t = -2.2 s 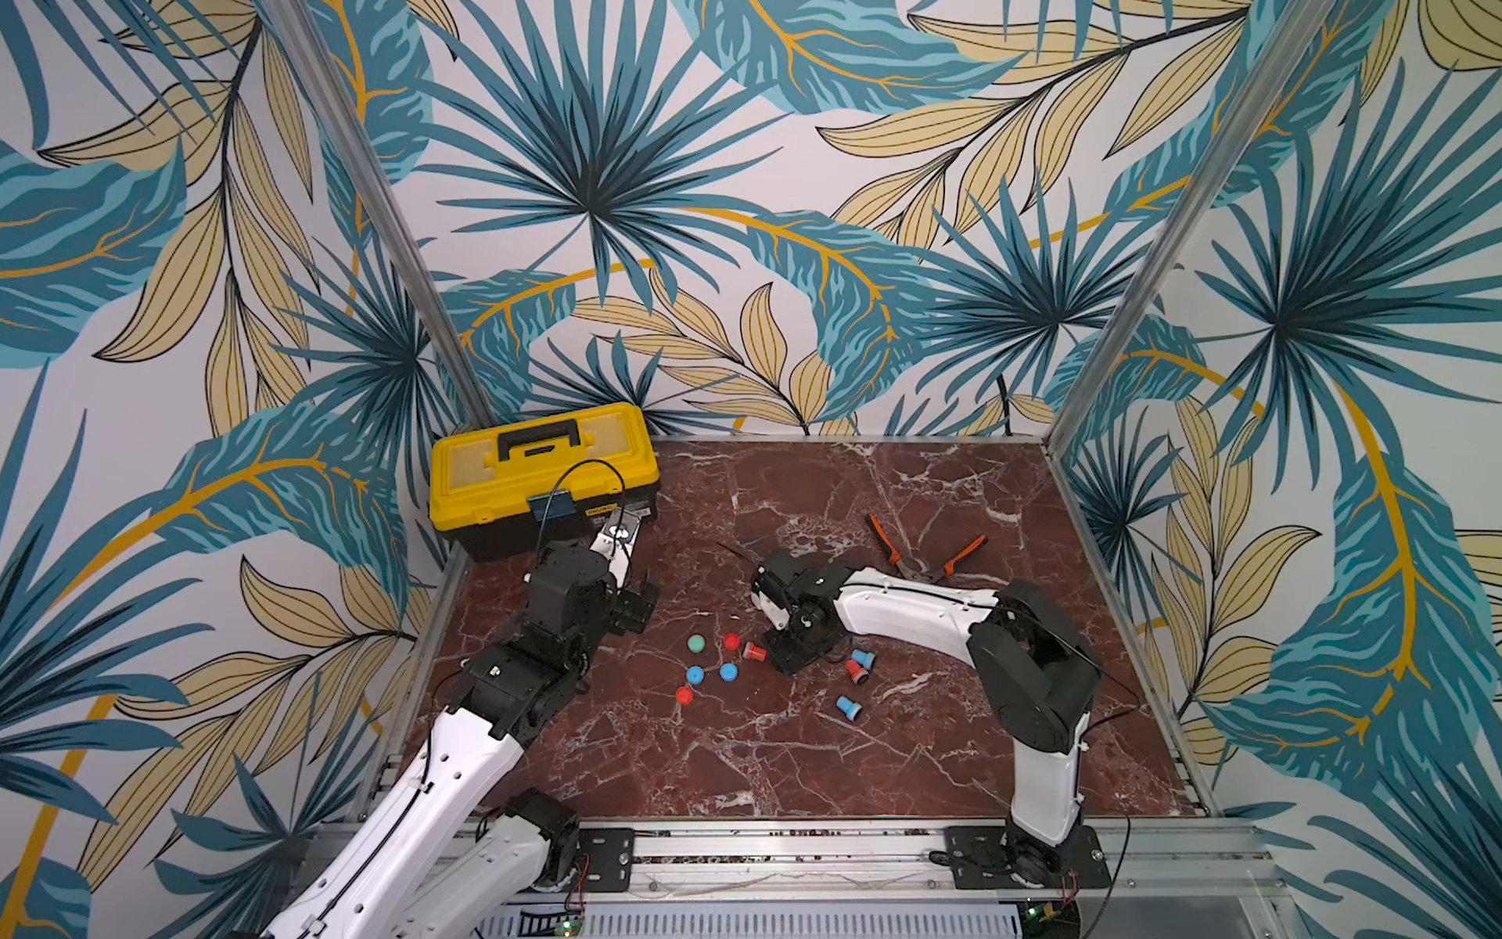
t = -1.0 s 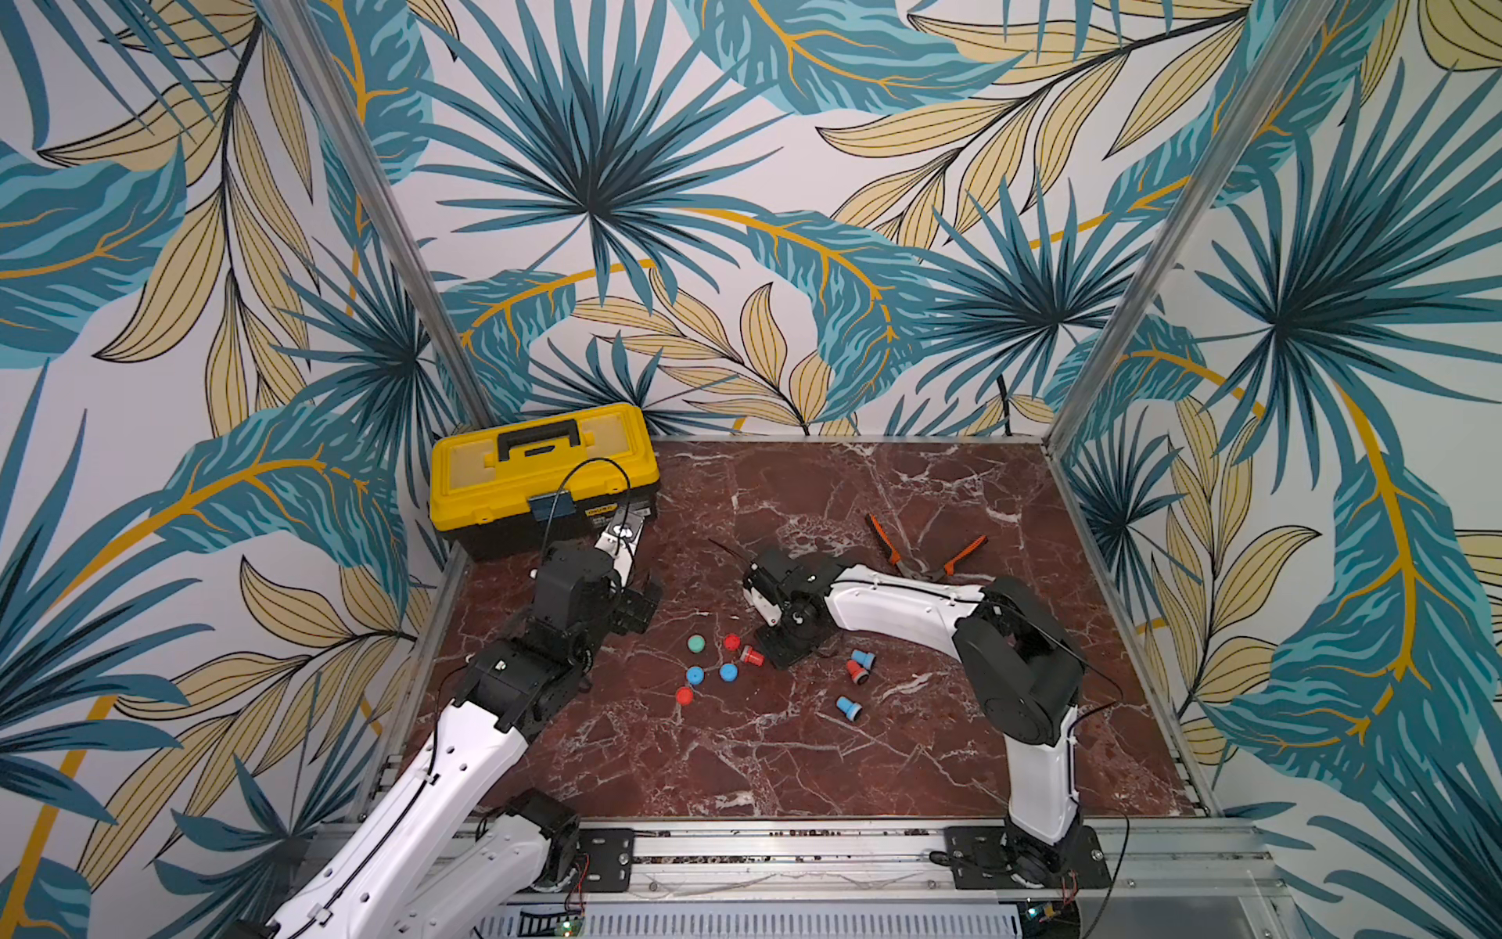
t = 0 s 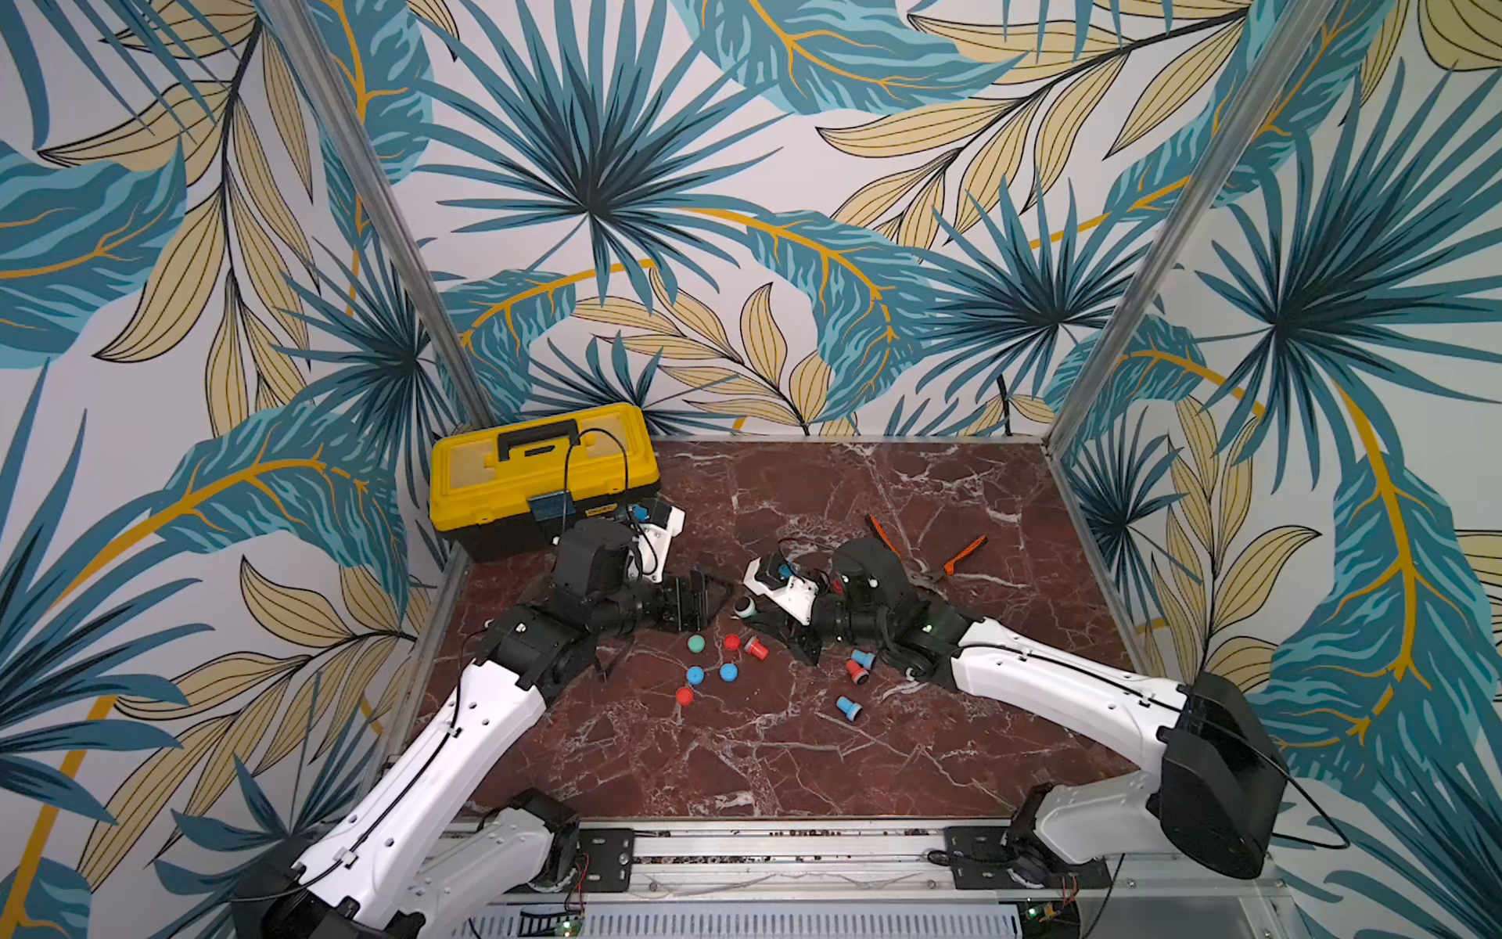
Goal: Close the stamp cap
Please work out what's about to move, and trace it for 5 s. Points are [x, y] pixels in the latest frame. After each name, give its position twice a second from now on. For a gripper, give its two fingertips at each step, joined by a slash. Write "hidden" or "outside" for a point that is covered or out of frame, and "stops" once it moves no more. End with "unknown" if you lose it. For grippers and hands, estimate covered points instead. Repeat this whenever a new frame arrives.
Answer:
green stamp: [744, 608] hidden hidden hidden hidden [774, 568] [781, 559] [781, 557] [777, 549] [750, 539] [720, 569]
robot's left gripper: [694, 586]/[732, 588] [729, 604]/[754, 604] [737, 605]/[754, 605] [743, 603]/[756, 603] [751, 574]/[763, 576] [763, 561]/[770, 566] [769, 551]/[772, 556] [771, 553]/[773, 558] [754, 542]/[765, 554] [658, 510]/[704, 527] [569, 545]/[627, 551]
robot's right gripper: [747, 626]/[750, 615] [737, 628]/[739, 616] [740, 623]/[743, 612] [746, 617]/[748, 605] [766, 593]/[778, 561] [783, 587]/[796, 549] [768, 591]/[774, 561] [768, 586]/[772, 563] [766, 572]/[769, 556] [752, 553]/[757, 542] [720, 576]/[727, 573]

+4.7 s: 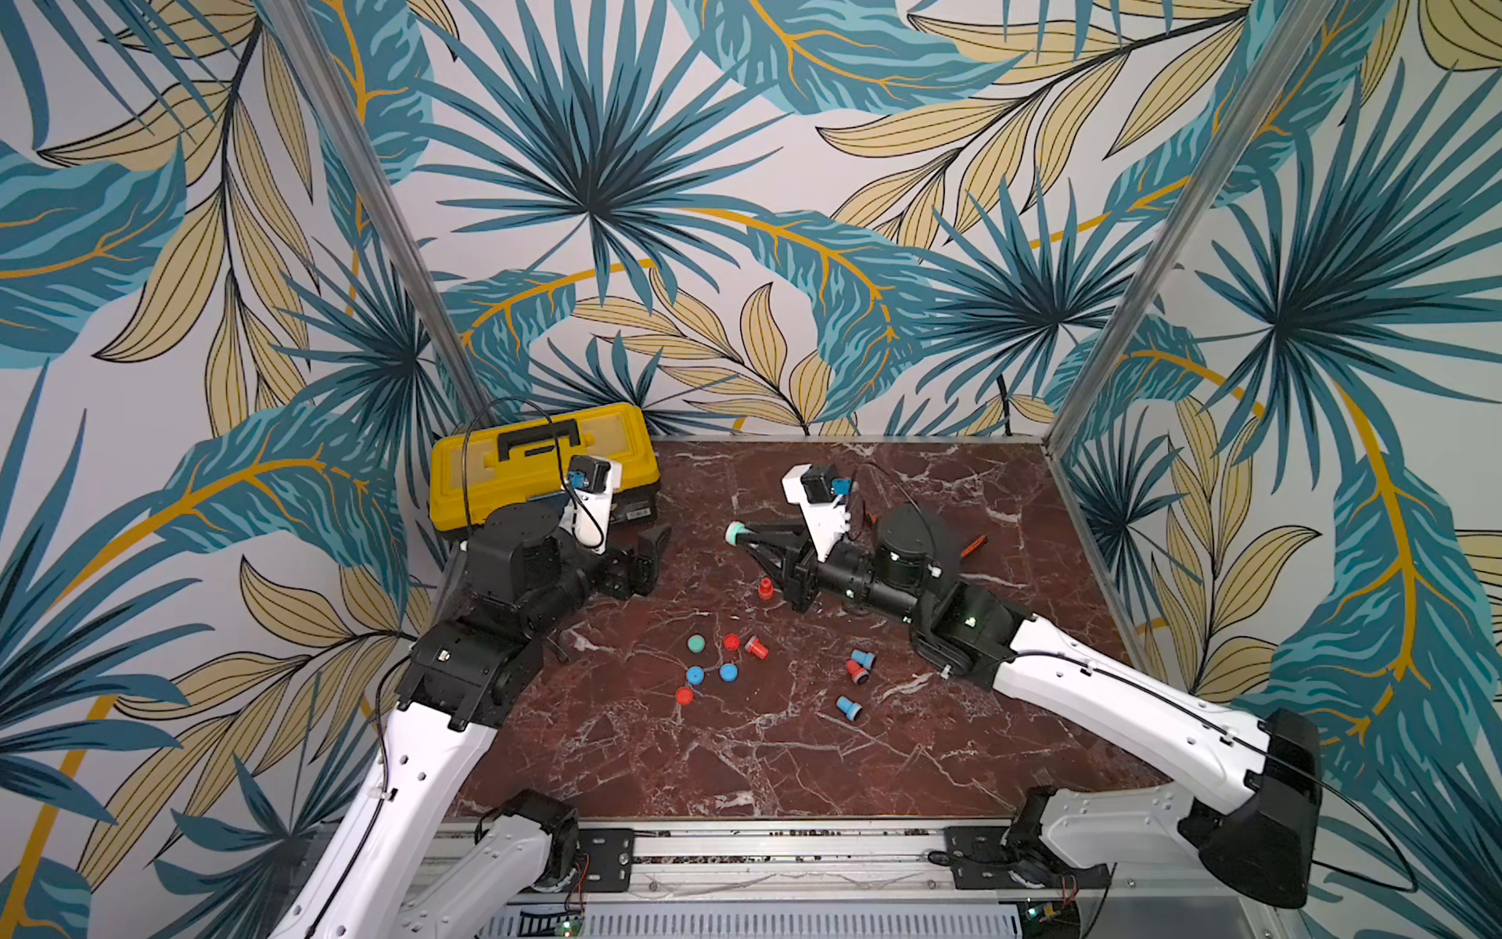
green stamp: [739, 535] [706, 592] [704, 636] [703, 639] [702, 643] [699, 644] [696, 645] [694, 647] [694, 650] [697, 653] hidden
robot's left gripper: [610, 513]/[668, 529] [561, 550]/[619, 554] stops
robot's right gripper: [737, 547]/[744, 540] [708, 597]/[716, 595] [704, 634]/[712, 632] [697, 640]/[705, 638] [701, 640]/[709, 638] [708, 647]/[716, 645] [699, 638]/[707, 636] [694, 643]/[702, 642] [696, 648]/[704, 647] [704, 652]/[712, 650] [718, 652]/[725, 647]

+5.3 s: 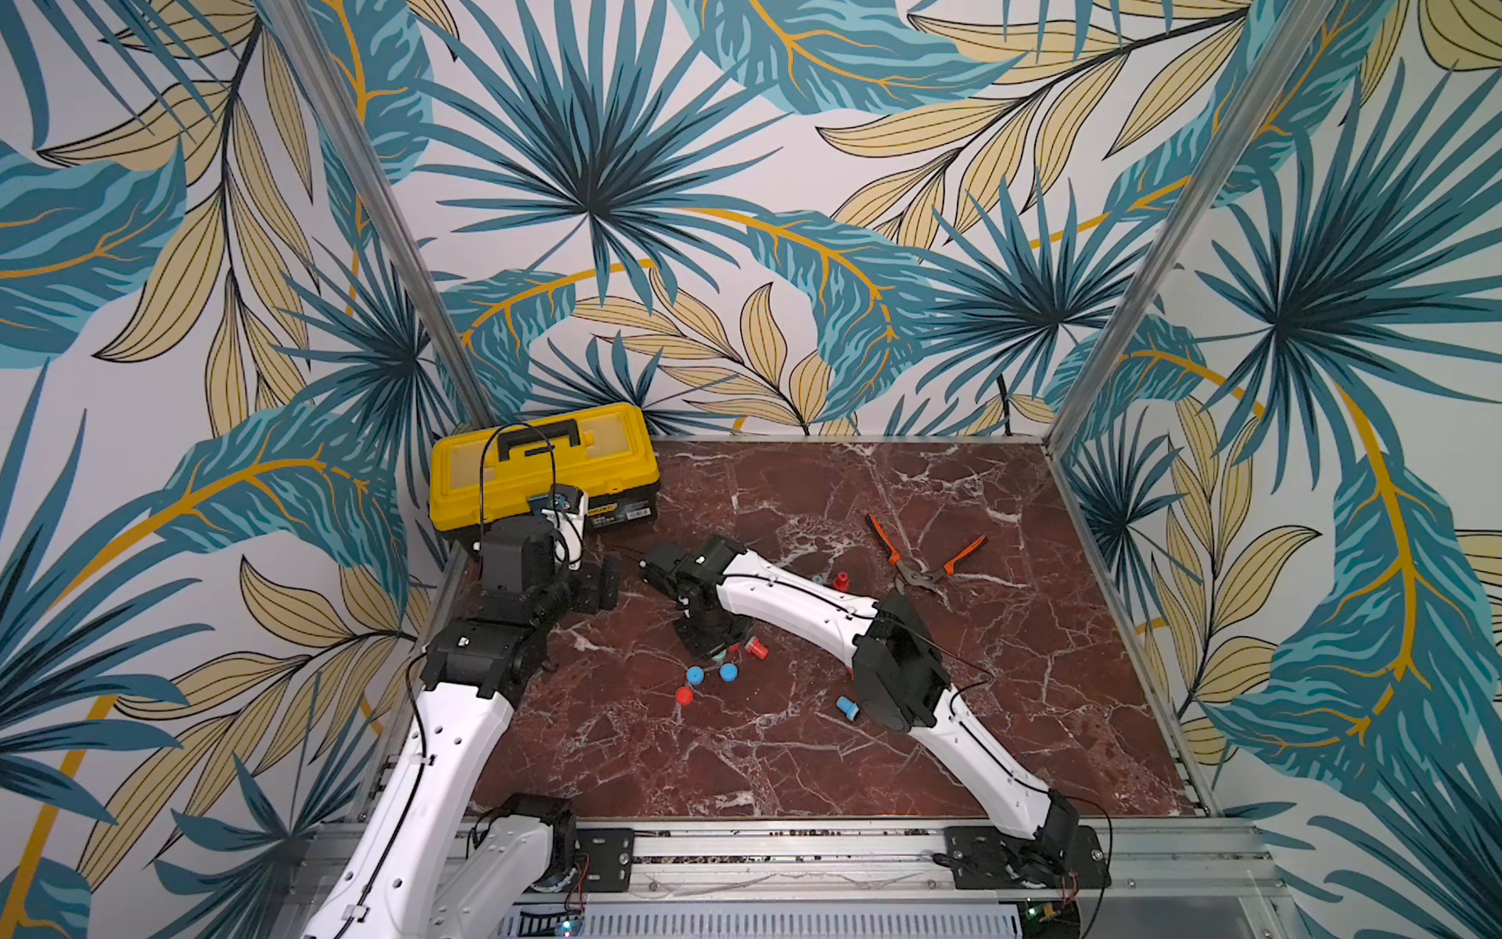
green stamp: hidden [723, 634] [737, 583] [737, 588] [737, 589] [737, 589] [737, 589] hidden hidden hidden [737, 589]
green stamp cap: hidden [723, 639] [737, 588] [737, 593] [737, 594] [737, 594] [737, 594] hidden hidden hidden [737, 594]
robot's left gripper: [557, 550]/[616, 558] [557, 550]/[617, 558] [557, 550]/[617, 558] [558, 551]/[618, 558] [558, 551]/[618, 558] [558, 551]/[618, 558] [558, 551]/[618, 558] [558, 551]/[618, 558] [559, 551]/[618, 559] [568, 556]/[626, 563] [625, 568]/[670, 568]
robot's right gripper: [718, 654]/[725, 649] [723, 631]/[731, 627] [732, 575]/[740, 573] [734, 590]/[742, 588] [731, 591]/[746, 585] [734, 578]/[751, 572] [767, 629]/[784, 623] [755, 654]/[771, 646] [757, 657]/[768, 650] [764, 661]/[772, 656] [754, 639]/[761, 632]

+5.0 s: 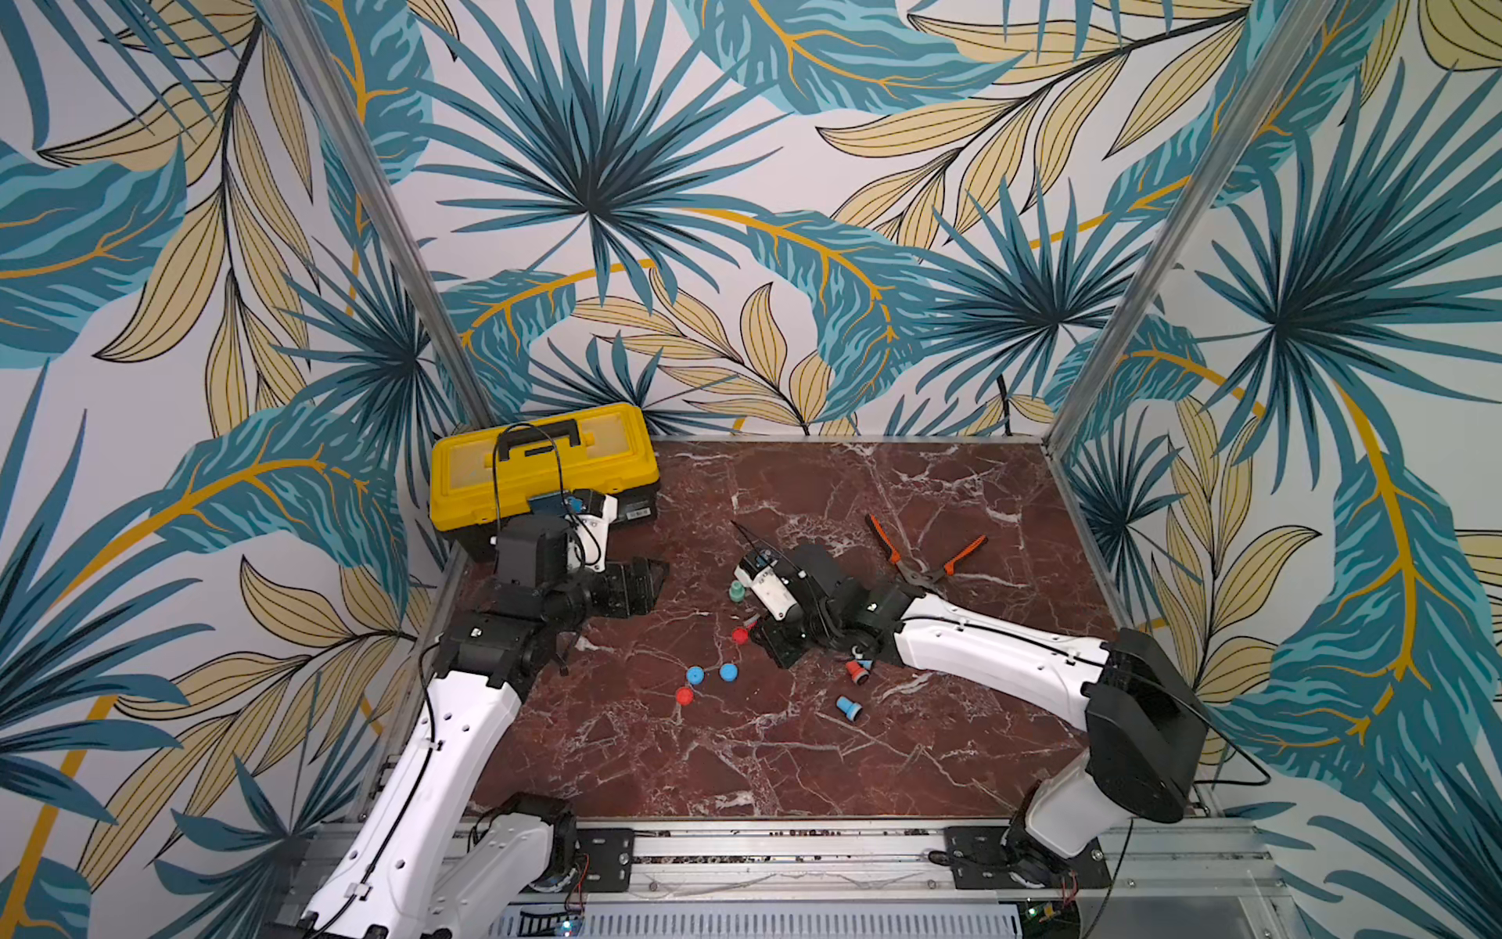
red stamp: hidden [744, 627] hidden hidden hidden [770, 565] [770, 563] [771, 563] [772, 563] [769, 557] [764, 549]
robot's left gripper: [625, 568]/[670, 568] [688, 596]/[720, 596] [728, 610]/[750, 612] [746, 622]/[758, 623] [751, 593]/[762, 595] [760, 559]/[765, 563] stops
robot's right gripper: [754, 639]/[761, 632] [744, 642]/[747, 631] [745, 638]/[747, 626] [747, 638]/[749, 625] [759, 617]/[767, 588] [784, 598]/[796, 559] [763, 593]/[768, 560] [757, 591]/[760, 566] stops

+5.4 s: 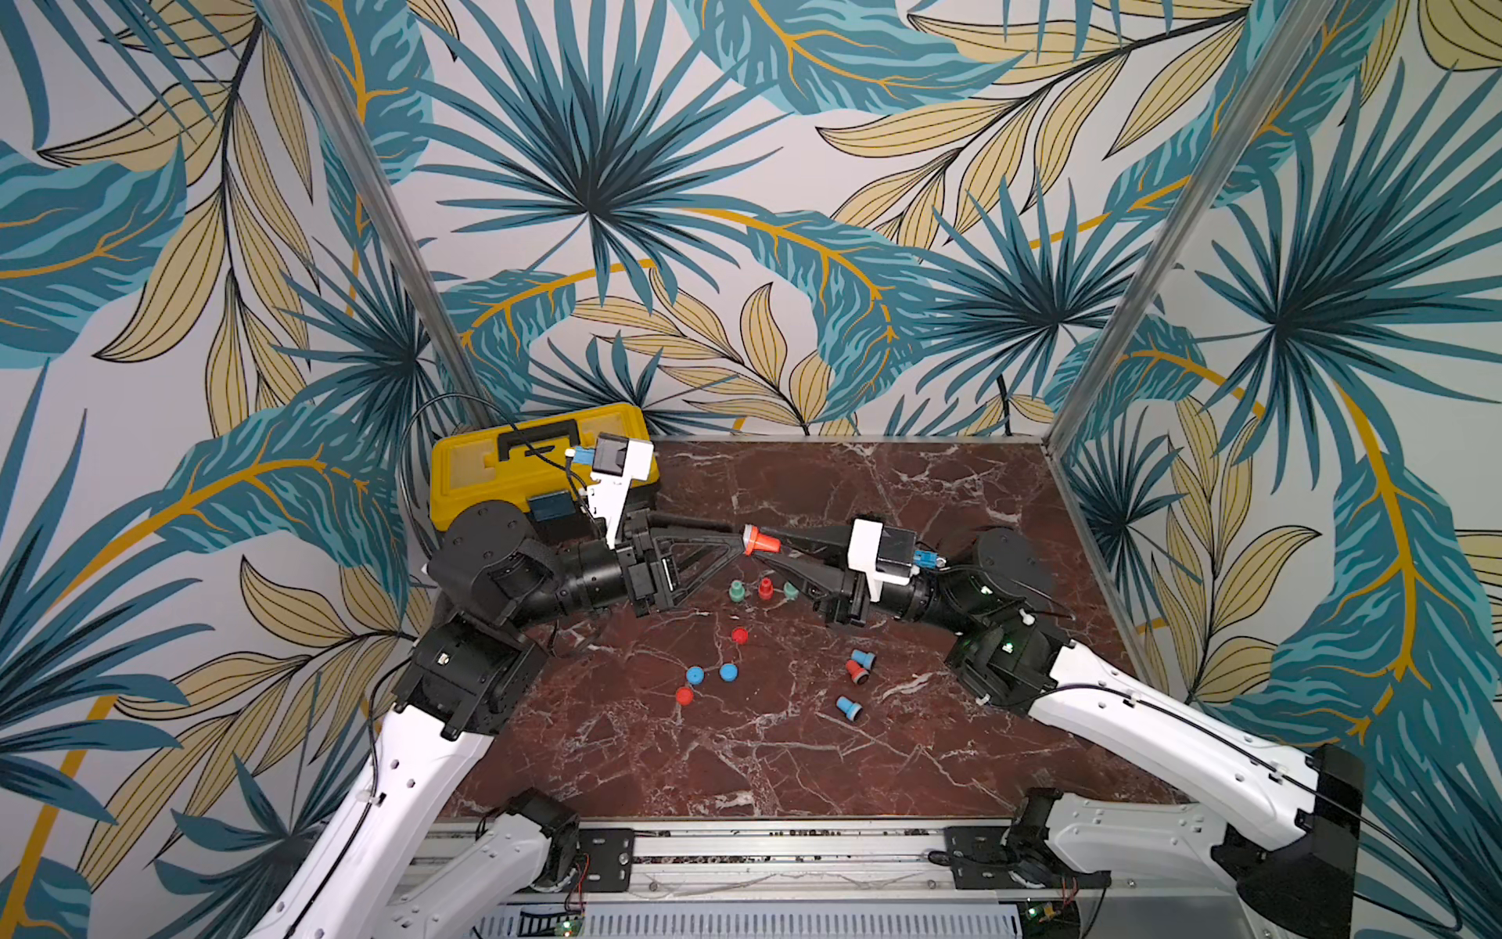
red stamp: [760, 542] [754, 544] hidden hidden hidden [742, 634] [750, 642] [759, 651] [763, 655] [784, 641] [848, 602]
red stamp cap: [739, 634] [739, 634] [739, 634] [739, 634] [739, 634] [742, 639] [750, 647] [760, 656] [765, 660] [784, 646] [848, 606]
robot's left gripper: [730, 530]/[738, 542] [662, 527]/[696, 533] [614, 559]/[659, 571] stops
robot's right gripper: [751, 564]/[755, 548] [748, 546]/[756, 537] [738, 587]/[745, 582] [744, 627]/[752, 625] [738, 625]/[746, 623] [739, 630]/[748, 628] [745, 635]/[753, 632] [763, 657]/[771, 653] [762, 659]/[770, 654] [784, 641]/[792, 638] [851, 603]/[859, 602]

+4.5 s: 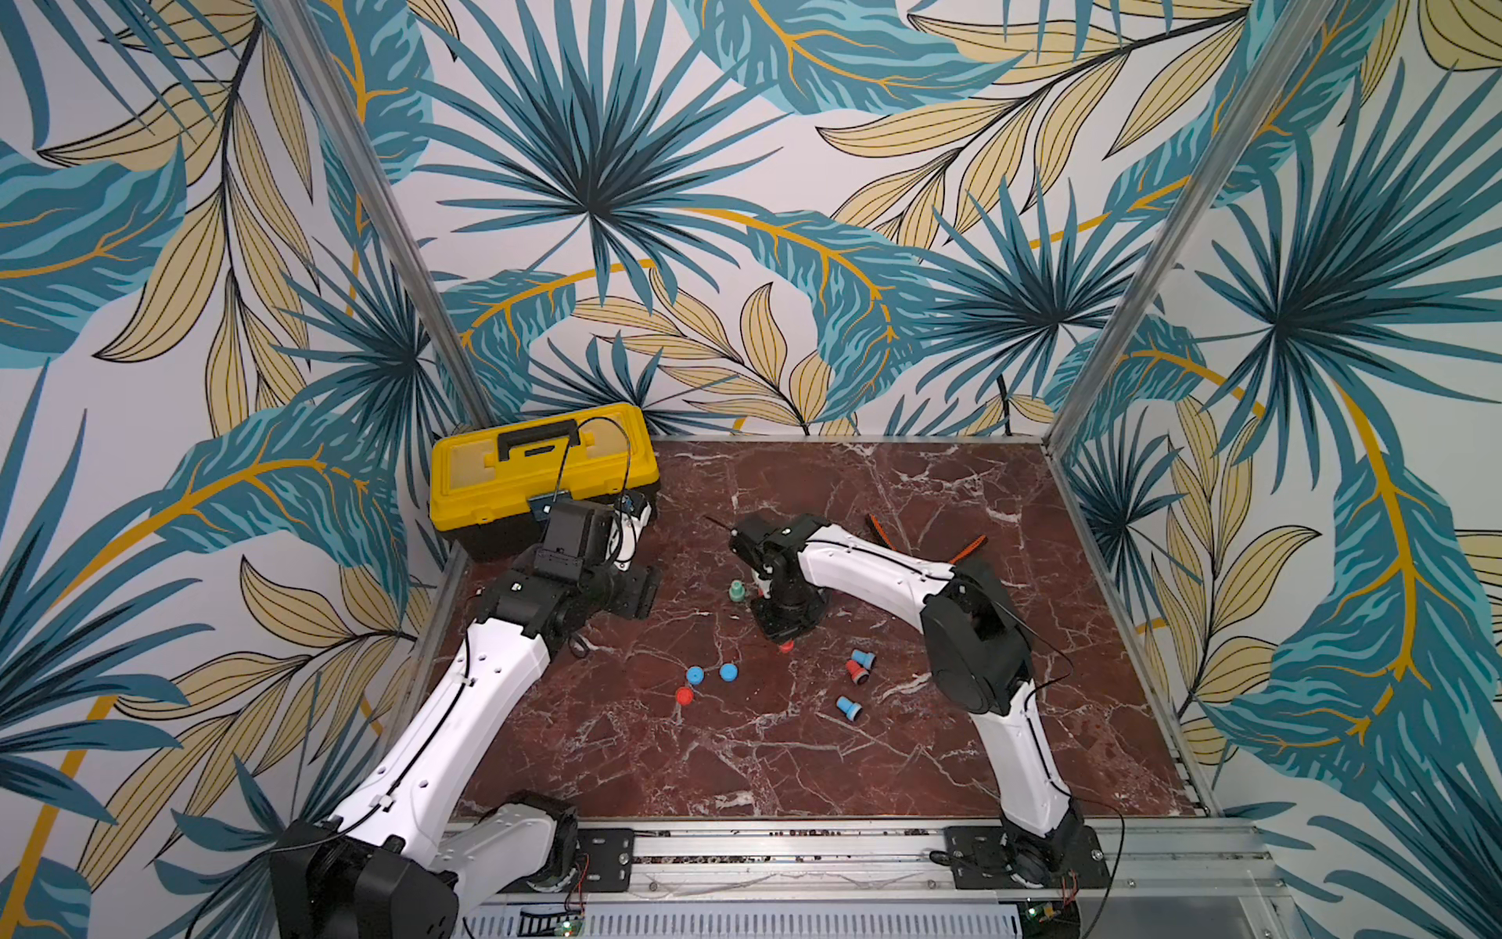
red stamp: [784, 641] [848, 602] [863, 583] [866, 580] [866, 580] [866, 580] hidden hidden hidden hidden hidden
red stamp cap: [784, 646] [848, 606] [863, 587] [866, 585] [866, 585] [866, 585] hidden hidden hidden hidden hidden
blue stamp: [847, 707] [847, 707] [847, 707] [847, 707] [847, 707] [847, 707] [847, 707] [847, 707] [849, 705] [841, 694] [829, 681]
robot's right gripper: [784, 641]/[792, 638] [851, 603]/[859, 602] [858, 573]/[866, 573] [860, 578]/[874, 577] [864, 564]/[879, 563] [857, 617]/[873, 614] [837, 682]/[853, 673] [836, 703]/[853, 692] [842, 707]/[857, 697] [847, 708]/[857, 702] [820, 675]/[829, 672]

